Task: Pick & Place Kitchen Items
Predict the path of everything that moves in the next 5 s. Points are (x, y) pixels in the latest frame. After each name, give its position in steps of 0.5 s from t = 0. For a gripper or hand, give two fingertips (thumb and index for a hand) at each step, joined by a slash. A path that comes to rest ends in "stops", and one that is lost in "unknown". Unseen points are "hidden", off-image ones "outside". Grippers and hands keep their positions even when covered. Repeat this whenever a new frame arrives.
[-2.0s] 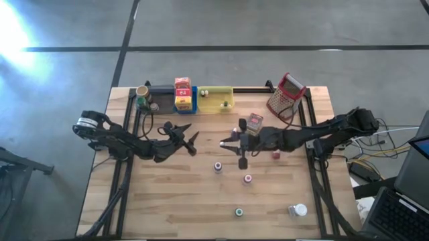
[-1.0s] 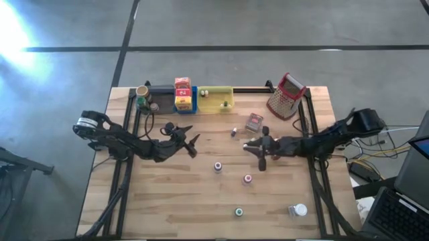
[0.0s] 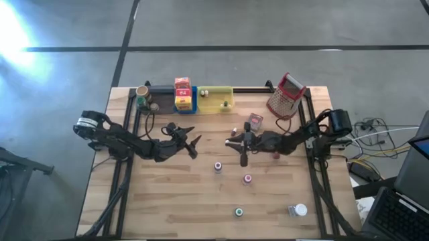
small dark bottle with white cap: (227, 143) (222, 142) (220, 141) stops
robot's left gripper: (194, 127)/(201, 135) (194, 127)/(201, 135) (195, 127)/(202, 135) (194, 127)/(201, 135) (194, 127)/(201, 135) (194, 127)/(201, 135) (194, 127)/(201, 135) (194, 127)/(201, 135) (194, 127)/(201, 135) (201, 130)/(206, 139) (212, 129)/(215, 139)
robot's right gripper: (225, 143)/(225, 141) (221, 143)/(221, 141) (217, 140)/(218, 138) (216, 141)/(216, 139) (215, 141)/(216, 139) (215, 143)/(217, 139) (221, 137)/(223, 131) (245, 133)/(247, 129) (260, 136)/(262, 133) stops

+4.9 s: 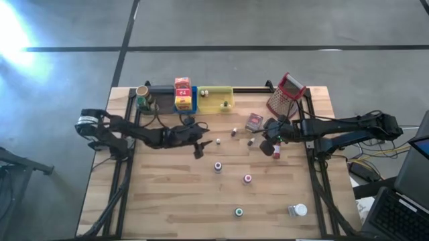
teal container: hidden hidden hidden hidden hidden hidden (49, 148) (110, 86) (125, 36) (131, 7) hidden
human hand: outside outside outside outside outside outside (39, 142)/(44, 143) (101, 78)/(102, 82) (117, 29)/(116, 34) outside outside
robot's left gripper: (210, 130)/(213, 140) (213, 130)/(216, 140) (211, 127)/(214, 136) (216, 128)/(217, 137) (221, 124)/(224, 134) (219, 127)/(221, 137) (217, 127)/(220, 137) (218, 131)/(220, 141) (222, 127)/(224, 137) (224, 128)/(225, 139) (219, 130)/(221, 140)

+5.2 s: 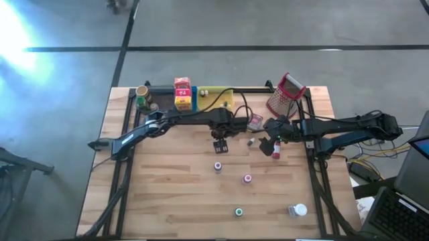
robot's left gripper: (216, 132)/(218, 142) (218, 134)/(219, 144) (217, 134)/(219, 143) (218, 136)/(218, 141) (218, 137)/(219, 141) (218, 137)/(218, 140) (214, 112)/(215, 115) (207, 89)/(209, 91) (211, 87)/(212, 89) (208, 92)/(210, 94) (204, 97)/(205, 100)

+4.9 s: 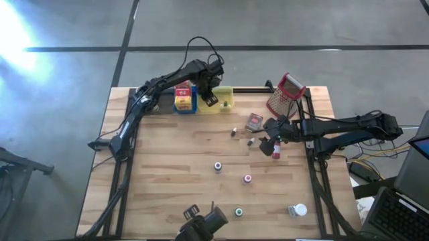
robot's left gripper: (204, 96)/(206, 98) (203, 99)/(205, 101) (203, 99)/(205, 102) (203, 99)/(205, 102) (202, 99)/(205, 103) (202, 95)/(206, 100) (213, 92)/(217, 98) (226, 108)/(232, 114) (231, 123)/(237, 128) (230, 126)/(236, 130) (229, 129)/(235, 134)

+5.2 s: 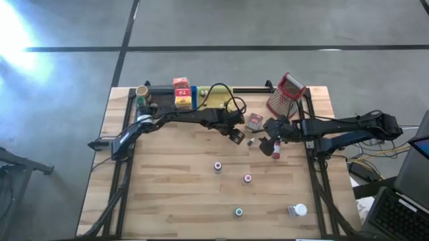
small dark bottle with pale pink cap: hidden hidden hidden hidden hidden (226, 126) (228, 129) (234, 136) stops
robot's left gripper: (230, 130)/(236, 134) (230, 131)/(236, 135) (231, 131)/(235, 134) (231, 132)/(234, 135) (231, 126)/(233, 129) (224, 124)/(225, 127) (229, 129)/(230, 132) (234, 133)/(234, 137) stops
robot's right gripper: (259, 139)/(265, 130) (259, 138)/(264, 131) (259, 138)/(264, 131) (259, 139)/(265, 130) (258, 140)/(265, 129) (257, 139)/(265, 128) (248, 136)/(253, 125) (244, 136)/(247, 126) (241, 137)/(243, 128) (238, 135)/(239, 127) (238, 135)/(238, 129)

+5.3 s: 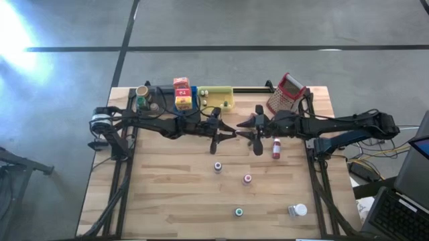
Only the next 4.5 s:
small dark bottle with pale pink cap: (236, 134) (237, 132) (237, 137) (239, 133) (240, 132) (240, 131) (240, 132) (239, 130) (242, 127) (245, 116)
robot's left gripper: (237, 130)/(237, 135) (236, 129)/(236, 133) (237, 135)/(237, 139) (240, 130)/(240, 135) (241, 129)/(241, 134) (241, 129)/(241, 134) (241, 130)/(241, 135) (236, 124)/(235, 135) (223, 113)/(223, 127) (199, 101)/(201, 116)
robot's right gripper: (236, 132)/(237, 126) (245, 132)/(246, 125) (239, 133)/(240, 125) (242, 133)/(243, 127) (243, 133)/(243, 128) (244, 132)/(244, 129) (243, 132)/(243, 129) (243, 131)/(243, 129) (246, 131)/(246, 129) (248, 118)/(248, 116)

